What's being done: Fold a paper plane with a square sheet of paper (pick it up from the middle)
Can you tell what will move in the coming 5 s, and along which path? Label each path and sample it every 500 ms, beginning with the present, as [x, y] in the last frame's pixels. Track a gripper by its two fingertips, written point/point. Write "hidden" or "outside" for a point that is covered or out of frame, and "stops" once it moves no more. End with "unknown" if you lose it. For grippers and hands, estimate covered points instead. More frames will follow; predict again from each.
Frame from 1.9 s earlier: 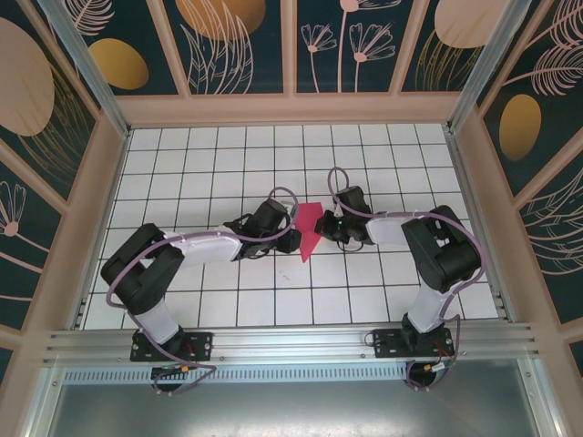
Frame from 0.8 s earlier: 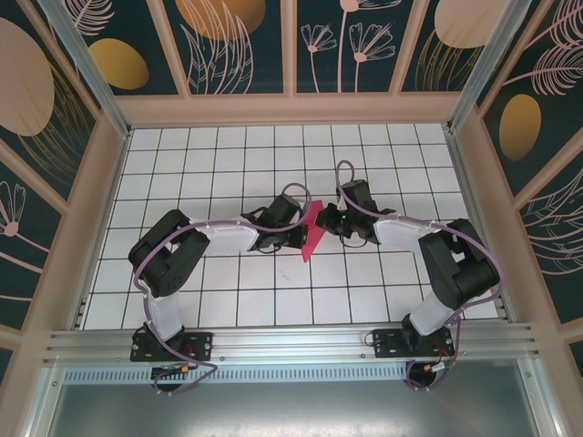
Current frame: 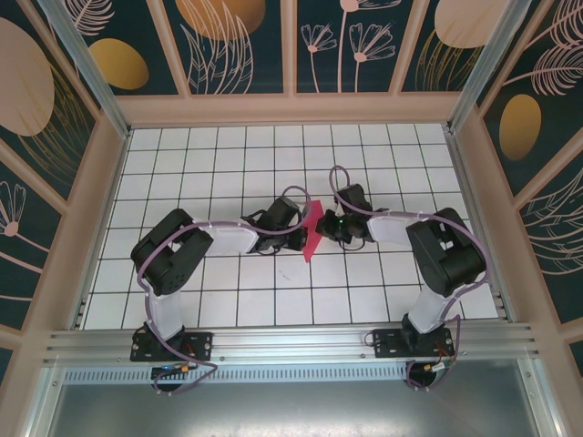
red folded paper: [311, 227] [311, 234] [310, 239] [308, 241] stops
robot's left gripper: [304, 239]/[304, 240] [305, 247]/[305, 247] [304, 250]/[305, 250] [301, 239]/[310, 242] [305, 241]/[321, 250] [302, 251]/[315, 259] [305, 258]/[308, 260] [302, 241]/[308, 243] [301, 251]/[302, 252] [301, 255]/[301, 255] [297, 247]/[301, 248]
robot's right gripper: [317, 229]/[320, 231] [322, 227]/[323, 228] [324, 231]/[327, 233] [333, 228]/[339, 232] [332, 226]/[338, 230] [327, 230]/[332, 235] [321, 227]/[327, 232] stops

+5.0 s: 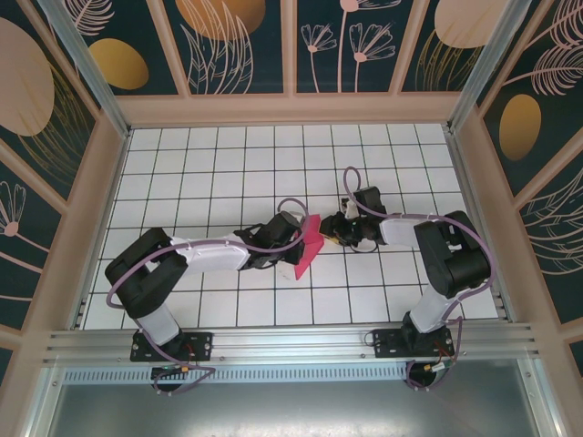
robot's left gripper: [297, 247]/[301, 248] [296, 248]/[298, 249] [295, 252]/[296, 252] [292, 250]/[299, 252] [297, 250]/[311, 255] [295, 254]/[306, 258] [299, 254]/[300, 255] [297, 259]/[297, 260] [296, 258]/[296, 258] [294, 258]/[294, 258] [291, 258]/[292, 258]
robot's right gripper: [319, 231]/[326, 235] [314, 232]/[321, 236] [311, 235]/[317, 239] [311, 235]/[312, 235] [308, 231]/[309, 232] [308, 231]/[309, 232] [308, 231]/[309, 232] [307, 228]/[313, 231] [310, 223]/[316, 226] [308, 235]/[308, 236] [308, 241]/[308, 241]

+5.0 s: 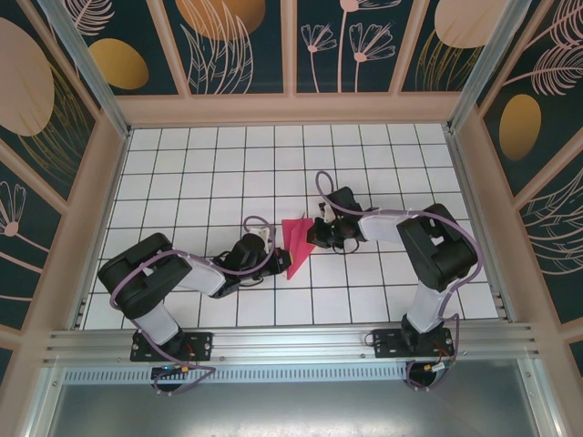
robot's right gripper: [308, 241]/[308, 241] [307, 241]/[308, 241] [307, 240]/[308, 241] [307, 240]/[308, 240] [305, 238]/[306, 238] [305, 238]/[306, 238] [303, 236]/[305, 236] [291, 230]/[292, 230] [288, 236]/[289, 236] stops

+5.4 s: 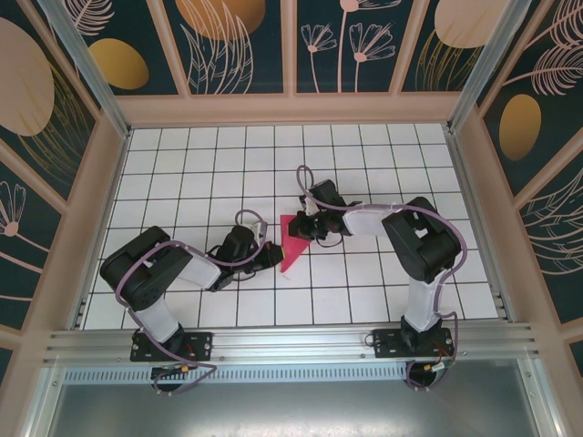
robot's left gripper: [283, 253]/[284, 253] [284, 253]/[285, 253] [285, 253]/[286, 253] [286, 253]/[286, 253] [285, 253]/[285, 253] [284, 254]/[284, 253] [283, 254]/[283, 254] [282, 254]/[285, 252] [271, 246]/[279, 244] [279, 243]/[283, 241] [283, 245]/[286, 244]
robot's right gripper: [289, 233]/[290, 234] [292, 234]/[293, 235] [290, 238]/[291, 238] [286, 235]/[288, 236] [298, 221]/[300, 221] [293, 230]/[295, 230] [289, 230]/[290, 230] stops

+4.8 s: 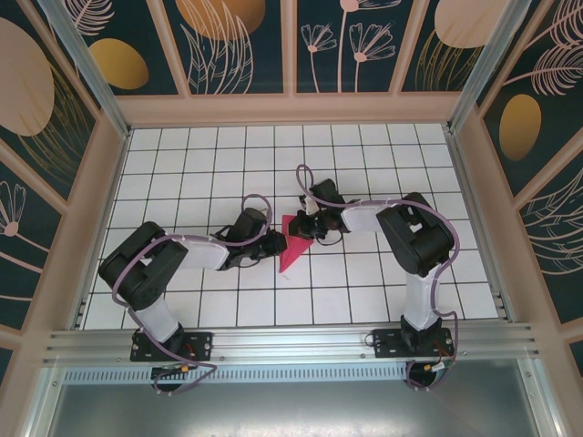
robot's right gripper: [288, 233]/[290, 234] [288, 233]/[290, 234] [288, 224]/[291, 225] [291, 249]/[291, 249] [289, 251]/[289, 252] [289, 255]/[289, 255] [285, 256]/[286, 257] [284, 260]/[285, 260] [285, 263]/[285, 263] [279, 265]/[279, 265] [289, 243]/[290, 243]

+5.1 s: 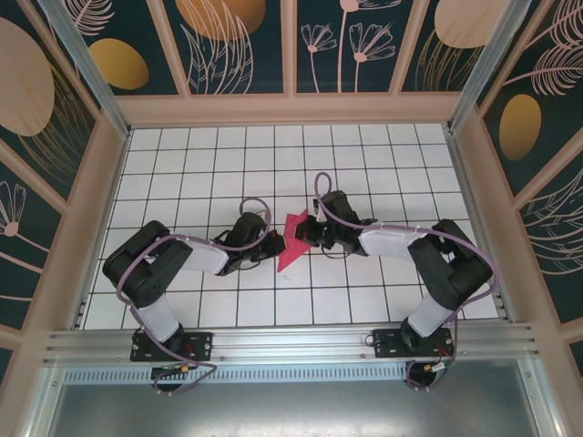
robot's right gripper: [295, 235]/[295, 235] [294, 234]/[294, 234] [300, 221]/[301, 221] [299, 224]/[300, 224] [304, 208]/[305, 209] [305, 214]/[306, 214] [310, 207]/[311, 208] [307, 200]/[309, 201] [300, 224]/[301, 224] [307, 211]/[309, 212] [313, 203]/[316, 205]

